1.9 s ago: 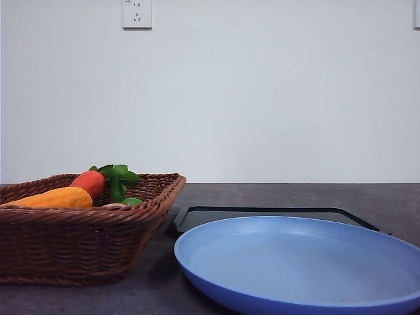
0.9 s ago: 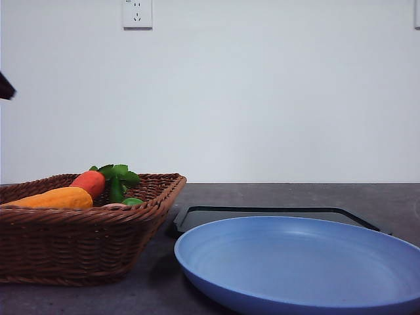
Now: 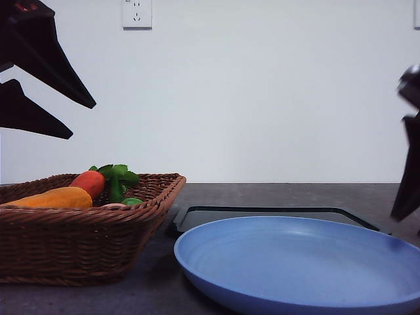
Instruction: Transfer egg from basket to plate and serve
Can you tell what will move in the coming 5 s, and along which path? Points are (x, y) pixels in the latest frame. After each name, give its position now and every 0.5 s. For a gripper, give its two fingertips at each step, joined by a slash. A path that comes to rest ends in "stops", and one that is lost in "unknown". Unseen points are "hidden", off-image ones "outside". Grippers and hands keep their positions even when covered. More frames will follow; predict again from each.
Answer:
brown egg: (114, 219) (114, 219) (114, 219) (114, 219) (114, 219) (114, 219) (130, 164) (223, 83) (261, 138) (263, 147) (275, 158)
blue plate: (304, 266) (304, 266) (310, 259) (337, 197) (345, 173) (348, 165) (348, 168) (335, 170) (321, 180) (317, 185) (301, 184)
orange-yellow corn cob: (50, 203) (50, 203) (50, 203) (50, 203) (52, 202) (58, 202) stops
robot's left gripper: (78, 130)/(93, 108) (78, 130)/(93, 108) (78, 133)/(96, 105) (87, 186)/(112, 163) (108, 242)/(135, 226) (114, 241)/(133, 230) (101, 226)/(120, 215) (224, 83)/(240, 58) (273, 148)/(299, 140) (269, 153)/(307, 141) (211, 9)/outside
robot's right gripper: (385, 215)/(407, 229) (371, 268)/(371, 268) (379, 246)/(379, 246) (410, 174)/(410, 174) outside outside outside (414, 157)/(414, 157) (393, 167)/(393, 167) (399, 172)/(399, 172) (365, 197)/(365, 197)

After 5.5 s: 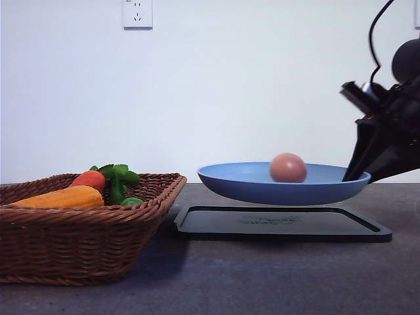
brown egg: (288, 170) (302, 188) (315, 200) stops
blue plate: (284, 183) (281, 199) (280, 210) stops
robot's left gripper: outside outside outside outside (36, 49)/(36, 49) outside outside outside outside outside outside
robot's right gripper: (337, 188)/(337, 188) (329, 216)/(329, 216) (328, 208)/(338, 215) (338, 132)/(338, 132) (347, 66)/(347, 66) (367, 95)/(367, 95) (369, 105)/(369, 105) stops

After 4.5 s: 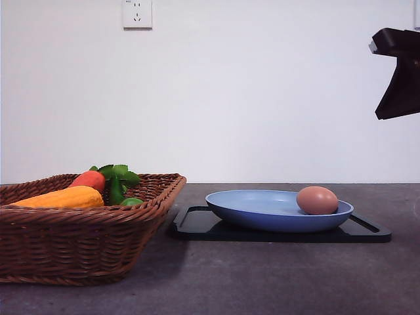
robot's right gripper: (368, 104)/(368, 104) (368, 104)/(368, 104) outside outside outside stops

